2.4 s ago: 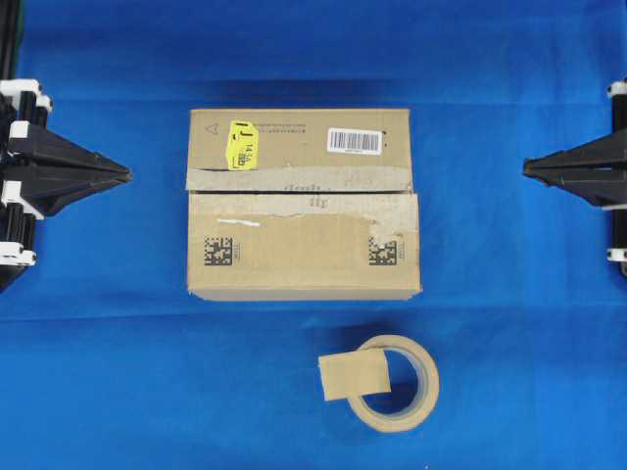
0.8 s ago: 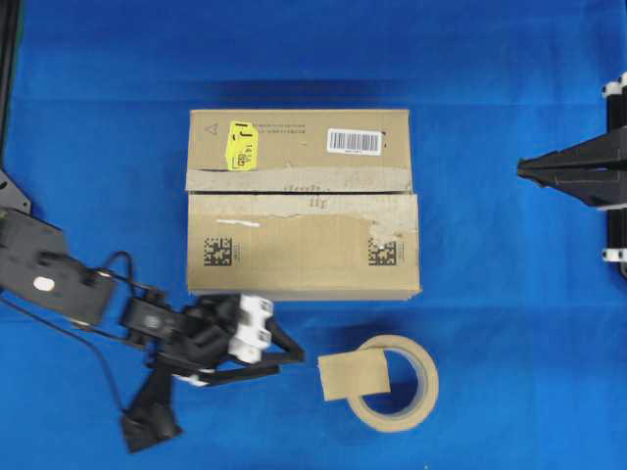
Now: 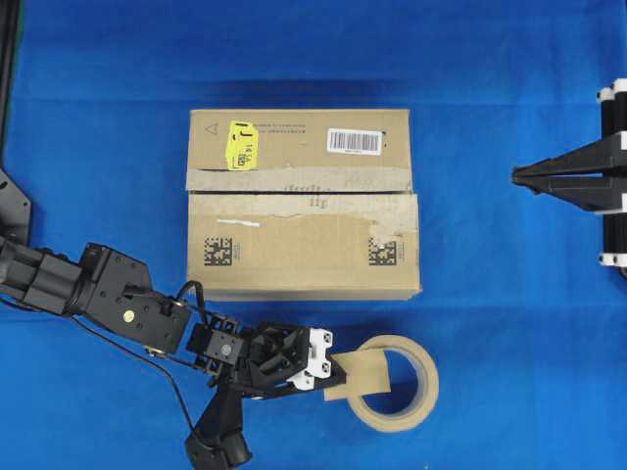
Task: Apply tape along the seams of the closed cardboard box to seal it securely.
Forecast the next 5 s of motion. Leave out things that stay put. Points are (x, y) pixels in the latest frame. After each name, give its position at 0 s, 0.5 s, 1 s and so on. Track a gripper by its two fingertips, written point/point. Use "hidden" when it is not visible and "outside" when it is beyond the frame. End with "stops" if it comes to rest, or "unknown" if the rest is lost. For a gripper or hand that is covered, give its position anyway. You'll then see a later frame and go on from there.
beige tape strip: (355, 374) (354, 374) (350, 365) (342, 315) (320, 238) (313, 202) (312, 193) (312, 193) (312, 194) (311, 195) (308, 195)
robot's left gripper: (350, 389)/(328, 394) (332, 393)/(329, 394) (334, 385)/(331, 385) (329, 334)/(326, 335) (299, 259)/(297, 260) (299, 213)/(297, 214) (302, 208)/(299, 209) (297, 210)/(294, 211) (296, 210)/(293, 212) (293, 212)/(289, 213) (291, 214)/(288, 215)
robot's right gripper: (533, 191)/(530, 168) (533, 191)/(530, 168) (531, 192)/(529, 169) (539, 187)/(536, 164) (548, 182)/(545, 158) (542, 183)/(540, 159) (525, 187)/(524, 163) (480, 188)/(479, 164) (395, 199)/(396, 132) (339, 211)/(340, 150) (330, 218)/(331, 165)

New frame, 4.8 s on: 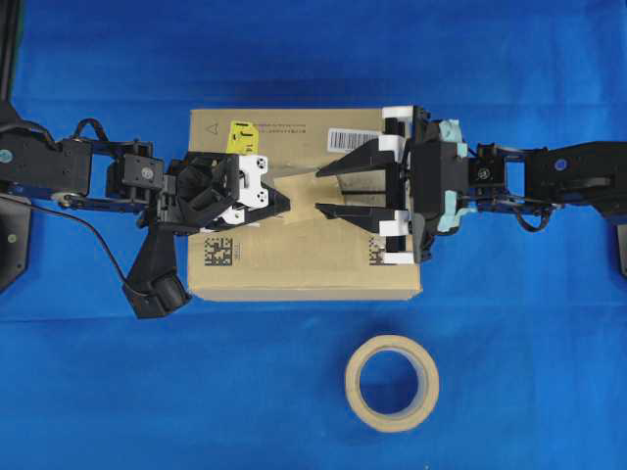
beige tape strip: (309, 196) (307, 195) (303, 193) (299, 191) stops
robot's left gripper: (292, 213)/(288, 214) (290, 214)/(286, 215) (289, 201)/(284, 203) (296, 194)/(270, 203) (299, 190)/(274, 200) (290, 189)/(262, 199) (281, 192)/(251, 201) (277, 175)/(252, 190) (269, 169)/(264, 191) (292, 185)/(291, 190) (308, 181)/(307, 185)
robot's right gripper: (331, 217)/(332, 160) (329, 219)/(331, 168) (327, 215)/(330, 165) (327, 213)/(332, 163) (330, 216)/(335, 169) (329, 216)/(335, 171) (330, 216)/(336, 171) (334, 213)/(339, 168) (328, 182)/(331, 153) (307, 175)/(309, 156) (295, 179)/(297, 162)

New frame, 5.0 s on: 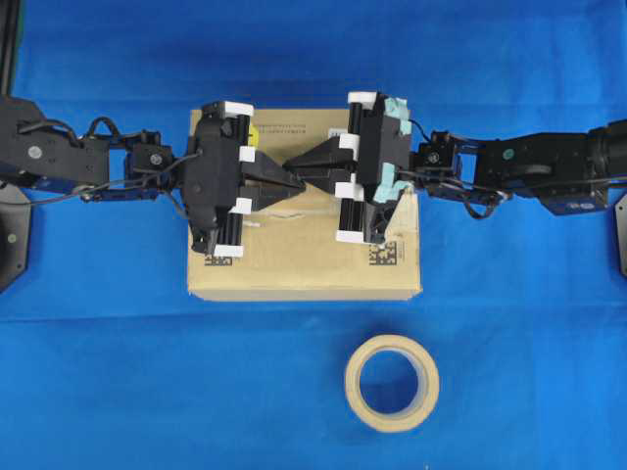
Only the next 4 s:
robot's left gripper: (308, 181)/(307, 185) (280, 183)/(280, 187) (256, 182)/(257, 186) (288, 189)/(288, 193) (304, 200)/(304, 204) (278, 216)/(278, 220) (260, 218)/(260, 222) (255, 215)/(255, 219) (176, 197)/(176, 202)
robot's right gripper: (295, 179)/(297, 162) (307, 197)/(309, 181) (334, 202)/(336, 186) (316, 187)/(318, 169) (295, 188)/(297, 170) (298, 206)/(300, 190) (333, 226)/(336, 211) (343, 223)/(345, 205) (433, 208)/(433, 189)

